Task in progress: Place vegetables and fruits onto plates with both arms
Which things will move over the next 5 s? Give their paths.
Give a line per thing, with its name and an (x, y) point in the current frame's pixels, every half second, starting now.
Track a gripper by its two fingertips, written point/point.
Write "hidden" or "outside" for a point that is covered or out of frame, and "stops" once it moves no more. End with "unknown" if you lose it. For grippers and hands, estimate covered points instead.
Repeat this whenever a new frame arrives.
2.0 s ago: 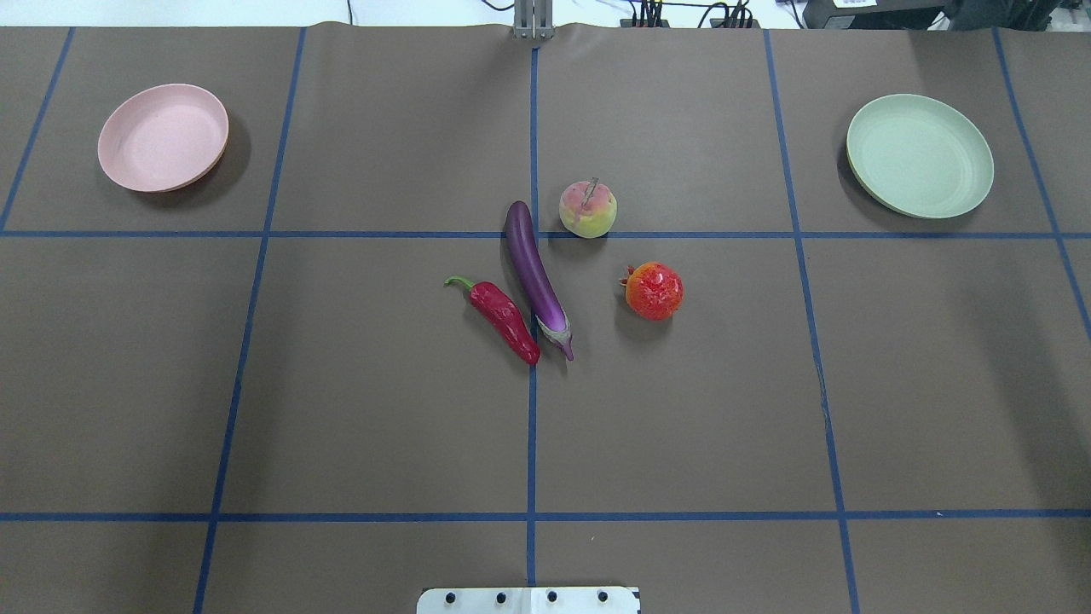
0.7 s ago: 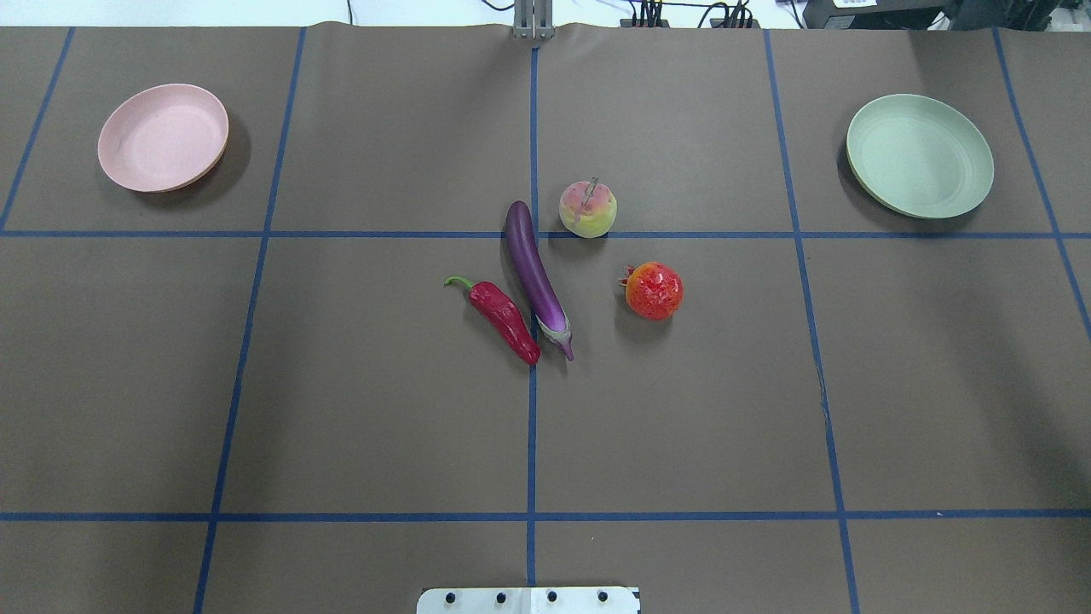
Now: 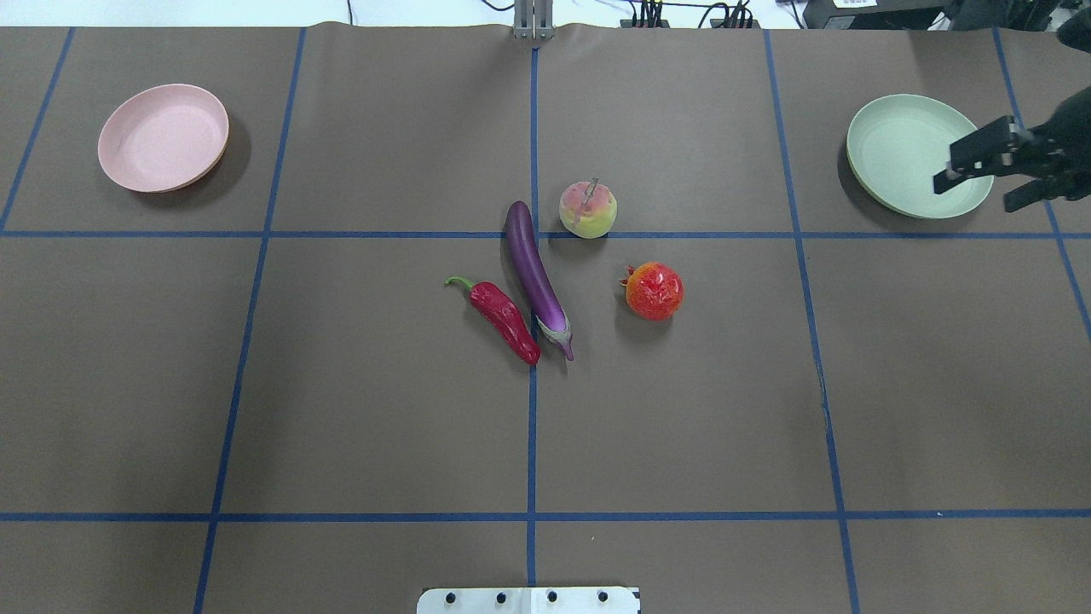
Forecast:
red pomegranate: (653, 290) (653, 290) (653, 290) (653, 290) (653, 290) (653, 290) (653, 290) (651, 290) (682, 237) (748, 182) (852, 136)
robot's right gripper: (939, 190)/(1005, 205) (766, 207)/(834, 224) (653, 234)/(720, 248) (609, 248)/(674, 251) (617, 256)/(679, 251) (620, 274)/(681, 266) (620, 289)/(680, 279) (623, 291)/(675, 282) (632, 251)/(685, 244) (723, 165)/(776, 154) (823, 126)/(869, 116)

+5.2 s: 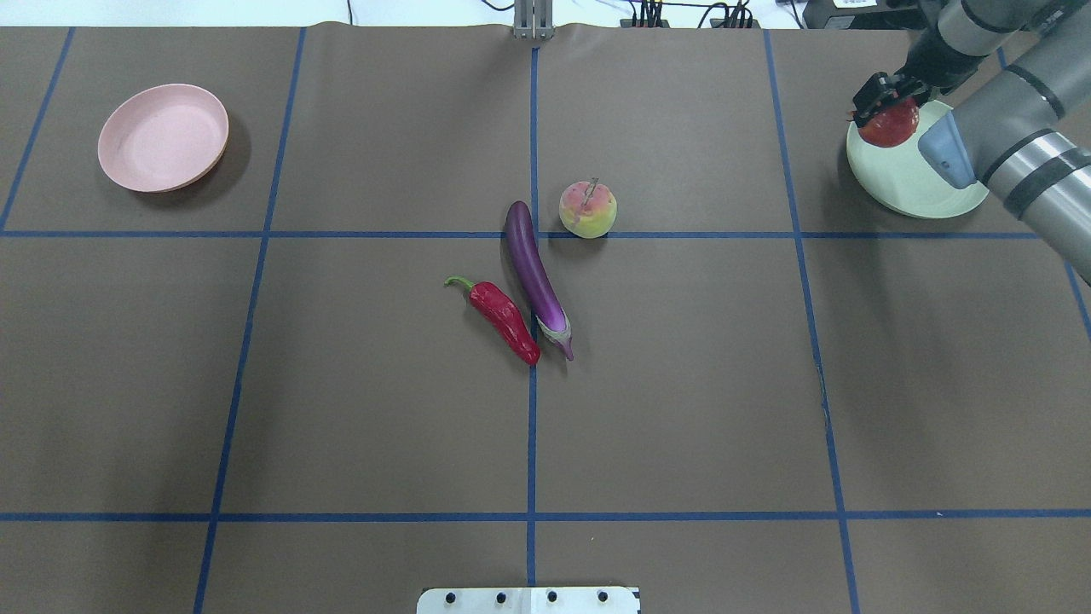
red pomegranate: (888, 119) (925, 129) (895, 156) hidden (890, 160) stops
robot's right gripper: (857, 124)/(902, 113) (897, 132)/(942, 122) (862, 115)/(915, 109) (745, 127)/(799, 118) (608, 163)/(668, 157) (547, 195)/(609, 189) (559, 202)/(619, 193) (565, 201)/(624, 191) (548, 191)/(607, 183) (557, 207)/(614, 196) (563, 214)/(617, 202)

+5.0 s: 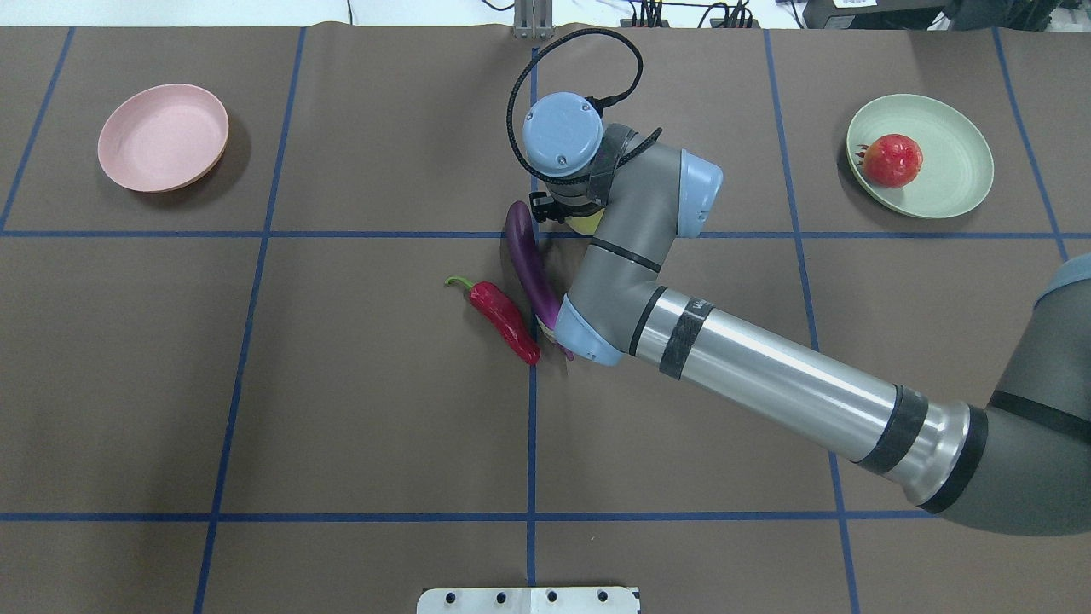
yellow-pink peach: (588, 208) (641, 130) (801, 87) (967, 70) (981, 118) (948, 154) stops
robot's left gripper: outside outside outside outside outside outside outside outside outside (94, 219)/(156, 224) (322, 269)/(386, 263)
robot's right gripper: (563, 214)/(617, 203) (603, 147)/(656, 133) (777, 97)/(823, 75) (951, 91)/(988, 69) (943, 141)/(983, 119) (924, 165)/(968, 143) (971, 144)/(1023, 128) (1071, 221)/outside outside outside outside

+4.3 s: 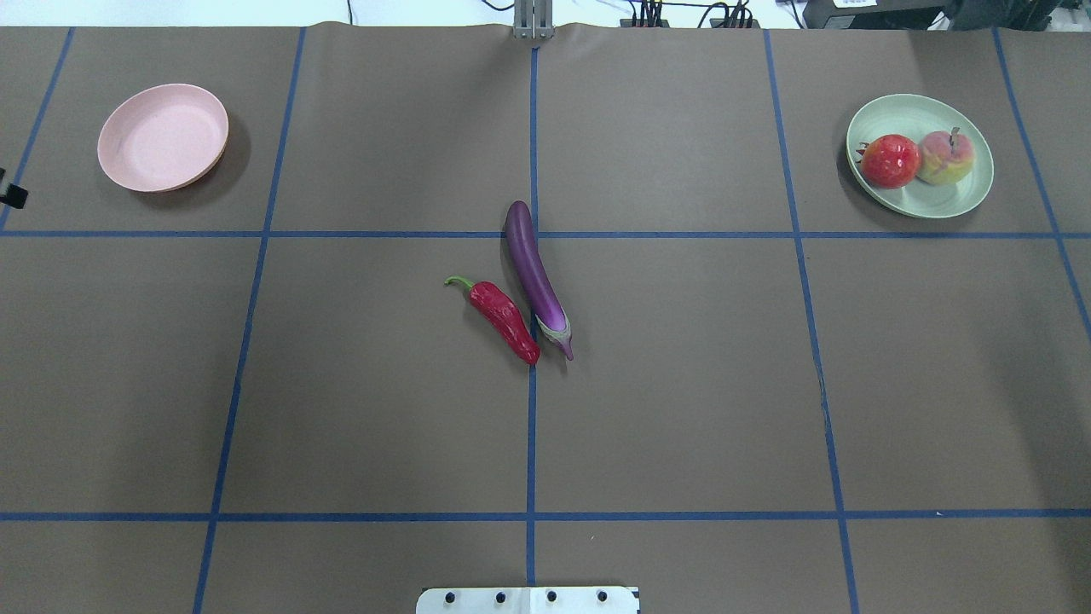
purple eggplant: (537, 278) (537, 278) (537, 278) (537, 278) (537, 278) (537, 278) (537, 278) (538, 278) (542, 279) (542, 276) (536, 246)
robot's left gripper: outside/(29, 205) (232, 252)/(296, 253) (415, 279)/(478, 266) (483, 269)/(544, 256) (500, 264)/(560, 251) (503, 267)/(561, 256) (510, 274)/(563, 264) (517, 277)/(564, 268) (521, 277)/(556, 271) (521, 275)/(551, 270) (516, 239)/(541, 235)

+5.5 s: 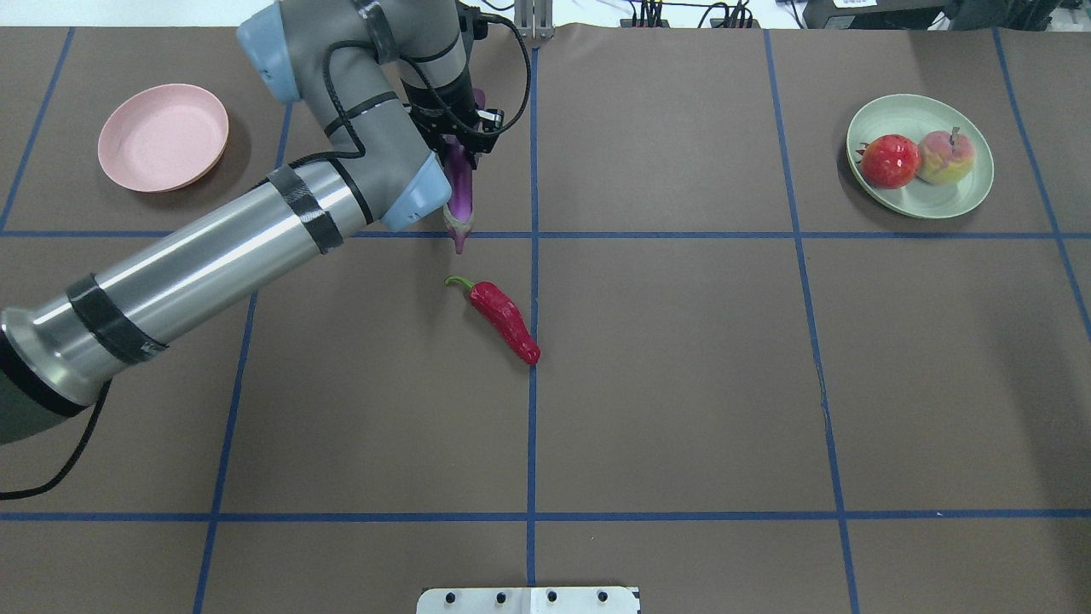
purple eggplant: (459, 164) (332, 143) (206, 123) (146, 125) stops
robot's left gripper: (444, 161)/(469, 164) (318, 127)/(338, 136) (180, 107)/(197, 120) (113, 96)/(147, 123) (114, 85)/(167, 113) (235, 139)/(294, 146) (408, 256)/(468, 242) (454, 306)/(507, 275) (465, 339)/(516, 307) (470, 334)/(516, 307) (483, 313)/(503, 304)

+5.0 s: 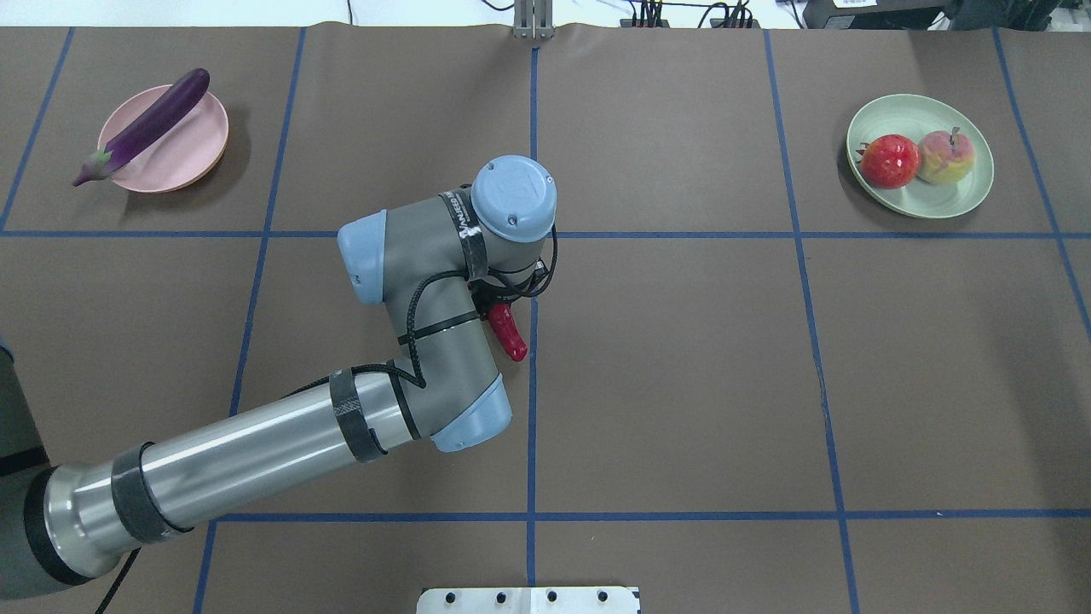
red chili pepper: (498, 310) (420, 253) (270, 179) (173, 146) (154, 152) stops
robot's left gripper: (483, 313)/(503, 304) (418, 253)/(442, 253) (261, 175)/(280, 187) (160, 144)/(170, 158) (137, 134)/(158, 166) (96, 131)/(139, 157) outside outside outside outside outside

